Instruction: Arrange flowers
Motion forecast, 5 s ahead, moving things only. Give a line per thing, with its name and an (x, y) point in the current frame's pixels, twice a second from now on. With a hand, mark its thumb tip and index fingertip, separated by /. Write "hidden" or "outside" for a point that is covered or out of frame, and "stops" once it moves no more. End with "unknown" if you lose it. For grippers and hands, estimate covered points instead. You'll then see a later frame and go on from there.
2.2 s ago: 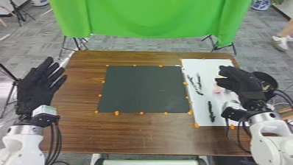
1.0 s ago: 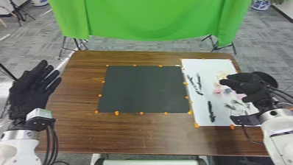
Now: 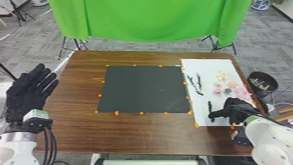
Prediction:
short leafy green sprig: (211, 111) (211, 111) (211, 111) (210, 111) (211, 111) (201, 103) hidden hidden hidden hidden hidden
left hand: (58, 81)/(55, 74) (59, 81)/(57, 74) (62, 81)/(60, 75) (63, 81)/(62, 75) (61, 83)/(59, 77) (38, 84)/(35, 77) (37, 82)/(35, 75) (45, 81)/(43, 74) (53, 80)/(52, 74) (56, 79)/(55, 72) (54, 78)/(52, 72)
right hand: (209, 116)/(223, 109) (205, 118)/(216, 113) (205, 118)/(212, 117) (206, 117)/(211, 117) (207, 116)/(212, 116) (195, 106)/(202, 106) (162, 97)/(168, 96) (126, 90)/(131, 88) (119, 98)/(123, 96) (114, 103)/(118, 100) (109, 102)/(115, 97)

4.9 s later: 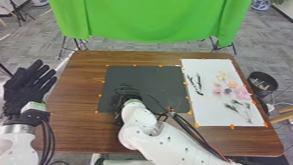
branching green sprig with buds: (240, 110) (240, 110) (240, 110) (240, 110) (241, 111) (243, 112) (234, 104) (206, 95) (169, 94) (151, 97) (148, 95)
left hand: (56, 78)/(54, 71) (49, 81)/(47, 74) (47, 86)/(45, 79) (45, 89)/(42, 81) (46, 90)/(43, 83) (47, 91)/(44, 84) (46, 93)/(44, 85) (49, 94)/(47, 87) (57, 96)/(55, 88) (65, 96)/(63, 89) (67, 95)/(66, 88)
right hand: (112, 104)/(116, 101) (115, 93)/(125, 82) (182, 87)/(187, 71) (244, 101)/(252, 89) (241, 108)/(249, 101) (238, 115)/(245, 113) (232, 105)/(239, 105) (207, 93)/(214, 95) (171, 93)/(177, 94) (152, 100)/(157, 98) (146, 96)/(152, 96)

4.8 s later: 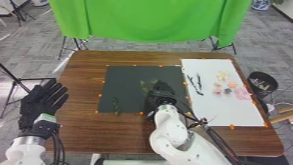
branching green sprig with buds: (151, 91) (143, 101) (143, 101) (144, 101) (140, 101) stops
left hand: (67, 95)/(66, 88) (66, 95)/(65, 88) (63, 96)/(61, 89) (64, 97)/(62, 90) (64, 97)/(63, 90) (61, 95)/(59, 88) (60, 94)/(58, 88) (63, 95)/(61, 88) (66, 95)/(64, 88) (66, 96)/(64, 89) (66, 97)/(64, 90)
right hand: (148, 97)/(153, 95) (143, 94)/(149, 98) (147, 101)/(152, 95) (158, 106)/(161, 97) (147, 110)/(149, 101) (159, 93)/(168, 88) (181, 79)/(194, 77) (190, 87)/(195, 82) (190, 87)/(195, 82) (192, 88)/(197, 84) (193, 87)/(198, 85)

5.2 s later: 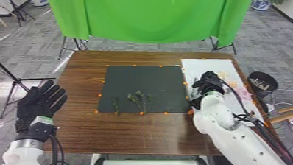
dark green forked sprig: (198, 88) (198, 88) (198, 88) (198, 88) (198, 88) (197, 89) hidden hidden hidden hidden (192, 90)
right hand: (192, 86)/(198, 84) (195, 79)/(200, 81) (195, 80)/(201, 81) (195, 76)/(199, 74) (193, 75)/(198, 71) (192, 78)/(201, 82) (190, 84)/(199, 87) (188, 89)/(195, 89) (191, 90)/(196, 89) (190, 91)/(195, 92) (188, 85)/(193, 89)

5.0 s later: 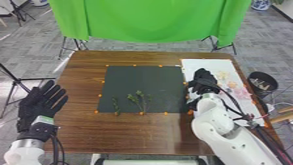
dark green forked sprig: (192, 90) (179, 88) (164, 95) (162, 100) (164, 102) stops
right hand: (188, 85)/(193, 89) (176, 80)/(184, 86) (161, 91)/(168, 94) (161, 100)/(166, 99) (164, 102)/(169, 100) (165, 101)/(171, 99) (167, 92)/(177, 91) (212, 89)/(221, 76) (215, 93)/(222, 84) (218, 96)/(222, 92) (213, 94)/(218, 94)

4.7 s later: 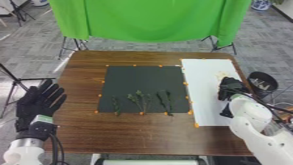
small pink flower: (221, 93) hidden hidden (112, 93) hidden hidden hidden (113, 99) stops
left hand: (65, 96)/(63, 89) (64, 96)/(62, 89) (67, 94)/(65, 87) (70, 92)/(68, 85) (74, 90)/(72, 84) (75, 90)/(73, 84) (74, 91)/(72, 85) (73, 91)/(71, 85) (69, 94)/(67, 87) stops
right hand: (219, 98)/(223, 95) (209, 91)/(214, 93) (155, 92)/(157, 90) (110, 94)/(109, 88) (105, 99)/(104, 91) (109, 101)/(108, 94) (107, 100)/(106, 91) (108, 98)/(108, 87) (136, 81)/(137, 68) (198, 79)/(204, 66) (229, 92)/(237, 85)

